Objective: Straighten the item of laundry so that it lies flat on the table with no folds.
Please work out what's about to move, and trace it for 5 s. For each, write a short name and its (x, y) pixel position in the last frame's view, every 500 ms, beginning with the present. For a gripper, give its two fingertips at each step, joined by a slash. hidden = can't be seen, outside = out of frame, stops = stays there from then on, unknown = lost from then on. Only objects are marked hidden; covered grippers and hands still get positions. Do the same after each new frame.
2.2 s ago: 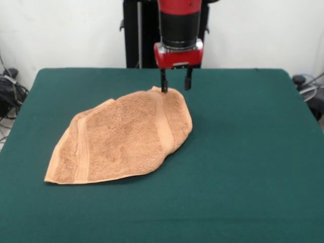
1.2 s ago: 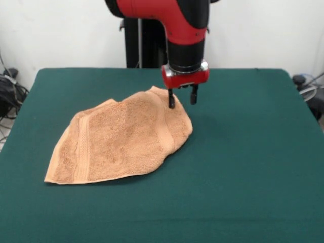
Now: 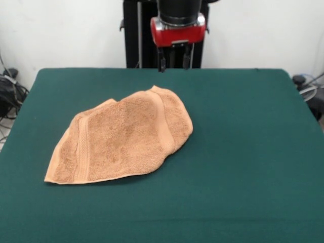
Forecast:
gripper: (184, 67)/(167, 70) (189, 68)/(171, 71) (188, 71)/(170, 74) (187, 76)/(168, 79) (190, 87)/(172, 91) (193, 97)/(175, 101) (194, 101)/(176, 105) (195, 107)/(178, 111) (195, 110)/(179, 114) (195, 110)/(179, 115) (193, 113)/(177, 118)

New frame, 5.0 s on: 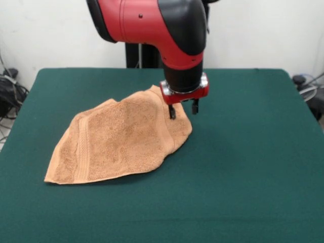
peach towel: (120, 137) (118, 136) (118, 136) (119, 136) (118, 137) (117, 139) (115, 142) (115, 145) stops
gripper: (193, 114)/(177, 118) (190, 119)/(174, 123) (190, 119)/(174, 123) (181, 122)/(181, 122) (181, 122)/(181, 122) (186, 125)/(170, 129) (187, 133)/(170, 137) (189, 141)/(172, 145) (195, 142)/(178, 146) (195, 141)/(177, 146) (193, 144)/(190, 145)

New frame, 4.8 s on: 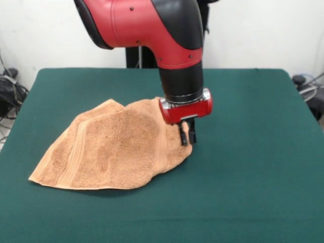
gripper: (195, 143)/(187, 145) (200, 141)/(183, 147) (191, 144)/(191, 144) (192, 141)/(192, 141) (199, 136)/(181, 141) (196, 136)/(178, 141) (196, 140)/(179, 145) (196, 142)/(179, 146) (192, 143)/(175, 148) (192, 144)/(175, 148) (184, 147)/(184, 147)

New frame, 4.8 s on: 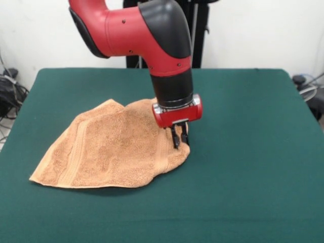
peach towel: (116, 146) (116, 146) (117, 143) (125, 137) (135, 145) stops
gripper: (186, 146)/(182, 147) (184, 147)/(184, 147) (185, 126)/(185, 127) (190, 106)/(190, 106) (206, 98)/(192, 101) (220, 96)/(201, 102) (223, 95)/(205, 101) (219, 85)/(200, 91) (195, 77)/(177, 82) (175, 71)/(157, 75) (150, 65)/(131, 68)

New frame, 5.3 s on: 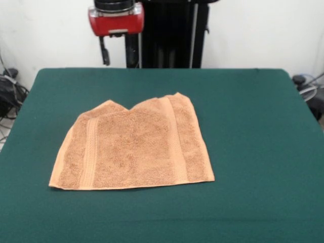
gripper: (130, 62)/(112, 65) (119, 78)/(101, 80) (125, 91)/(107, 94) (127, 92)/(109, 95) (115, 92)/(97, 95) (100, 101)/(81, 103) (95, 103)/(76, 105) (111, 110)/(94, 113) (123, 114)/(107, 118) stops

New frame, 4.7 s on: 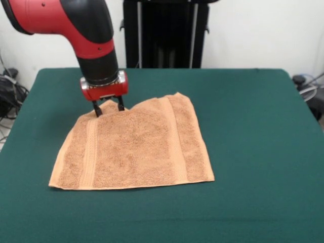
peach towel: (135, 146) (135, 146) (135, 146) (135, 146) (135, 146) (135, 146) (136, 144) (135, 140) (131, 133) (126, 130) (124, 131)
gripper: (122, 115)/(106, 118) (121, 115)/(105, 119) (123, 115)/(107, 119) (124, 116)/(108, 119) (121, 116)/(109, 119) (113, 117)/(113, 117) (115, 112)/(115, 112) (113, 104)/(113, 104) (103, 89)/(103, 89) (88, 84)/(88, 84) (92, 87)/(75, 89)

